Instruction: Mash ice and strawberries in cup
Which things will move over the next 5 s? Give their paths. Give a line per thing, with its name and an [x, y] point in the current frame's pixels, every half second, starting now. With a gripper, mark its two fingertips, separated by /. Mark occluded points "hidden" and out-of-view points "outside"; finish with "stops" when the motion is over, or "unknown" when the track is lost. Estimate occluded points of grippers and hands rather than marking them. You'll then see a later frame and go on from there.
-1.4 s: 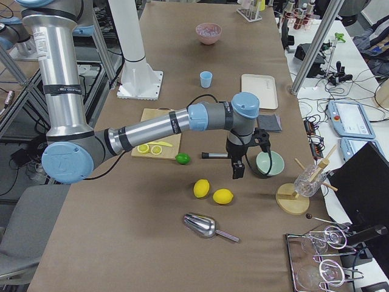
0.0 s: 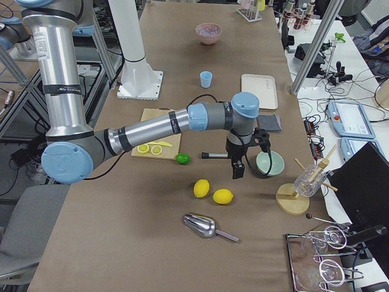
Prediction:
robot's left gripper: outside outside outside outside outside [240, 14]/[236, 20] [231, 24]/[226, 29] [223, 27]/[216, 30] [217, 30]/[209, 33] [213, 34]/[207, 35] [210, 35]/[204, 36]
robot's right gripper: [230, 159]/[235, 178] [230, 159]/[235, 178] [230, 159]/[235, 178] [231, 157]/[236, 176] [230, 153]/[235, 171] [231, 150]/[236, 168] [229, 152]/[233, 170] [228, 154]/[231, 172] [227, 154]/[229, 173] [225, 155]/[227, 174] [224, 155]/[226, 174]

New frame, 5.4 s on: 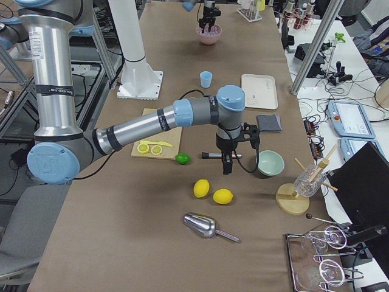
clear ice cube: [206, 32] [206, 32] [206, 32] [206, 33] [207, 33] [212, 32] [218, 31] [222, 34] [219, 46] [211, 59] [205, 68]
robot's left gripper: [209, 36]/[203, 37] [207, 37]/[203, 37] [208, 37]/[203, 38] [207, 37]/[204, 38] [208, 38]/[205, 38] [212, 35]/[210, 35] [220, 33]/[217, 33] [226, 35]/[224, 35] [221, 46]/[219, 46] [211, 61]/[209, 61] [207, 72]/[204, 72]

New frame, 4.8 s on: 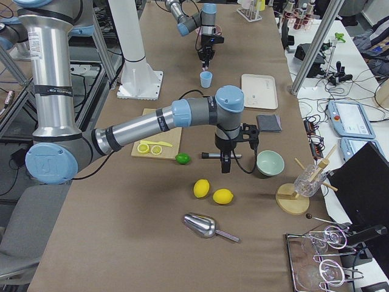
robot's left gripper: [207, 69]/[205, 70] [206, 74]/[203, 74] [207, 74]/[201, 75] [216, 67]/[206, 68] [236, 47]/[225, 49] [238, 33]/[229, 35] [233, 24]/[224, 27] [226, 24]/[216, 27] [219, 29]/[209, 30] [217, 33]/[207, 34] [217, 35]/[207, 37]
robot's right gripper: [224, 153]/[225, 172] [224, 153]/[225, 172] [224, 154]/[225, 173] [226, 154]/[226, 173] [226, 150]/[225, 169] [220, 151]/[219, 171] [216, 152]/[215, 172] [214, 153]/[212, 173] [212, 155]/[210, 175] stops

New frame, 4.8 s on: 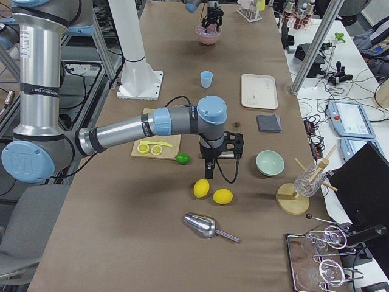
clear ice cube: [211, 33] [211, 33] [211, 33] [211, 33] [211, 33] [213, 32] [219, 31] [222, 34] [218, 45] [210, 57] [202, 68]
robot's left gripper: [217, 35]/[207, 37] [216, 36]/[206, 37] [216, 37]/[206, 38] [215, 38]/[206, 39] [212, 39]/[208, 40] [214, 36]/[210, 37] [220, 34]/[216, 35] [225, 37]/[221, 37] [220, 48]/[217, 48] [209, 63]/[206, 64] [205, 72]/[201, 72]

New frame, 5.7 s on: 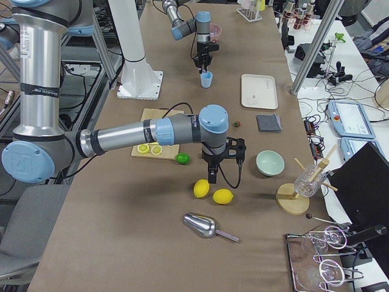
robot's left gripper: [205, 75]/[201, 76] [210, 72]/[201, 74] [223, 54]/[213, 55] [231, 40]/[221, 42] [231, 30]/[221, 32] [227, 23]/[216, 25] [219, 22]/[209, 24] [214, 22]/[204, 23] [210, 24]/[200, 25] [207, 27]/[197, 27] [205, 28]/[197, 28]

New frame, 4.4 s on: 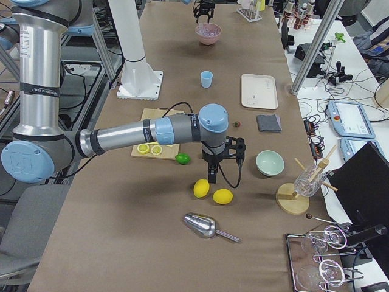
clear ice cube: [201, 26] [201, 26] [201, 26] [201, 26] [202, 26] [205, 28] [211, 32] [211, 41] [208, 54] [206, 65] [206, 68]
robot's left gripper: [208, 27]/[198, 27] [205, 28]/[197, 28] [205, 28]/[197, 28] [204, 29]/[198, 29] [203, 30]/[200, 30] [206, 32]/[202, 32] [213, 35]/[210, 35] [214, 45]/[211, 45] [211, 59]/[208, 59] [209, 69]/[205, 70] [212, 74]/[208, 75]

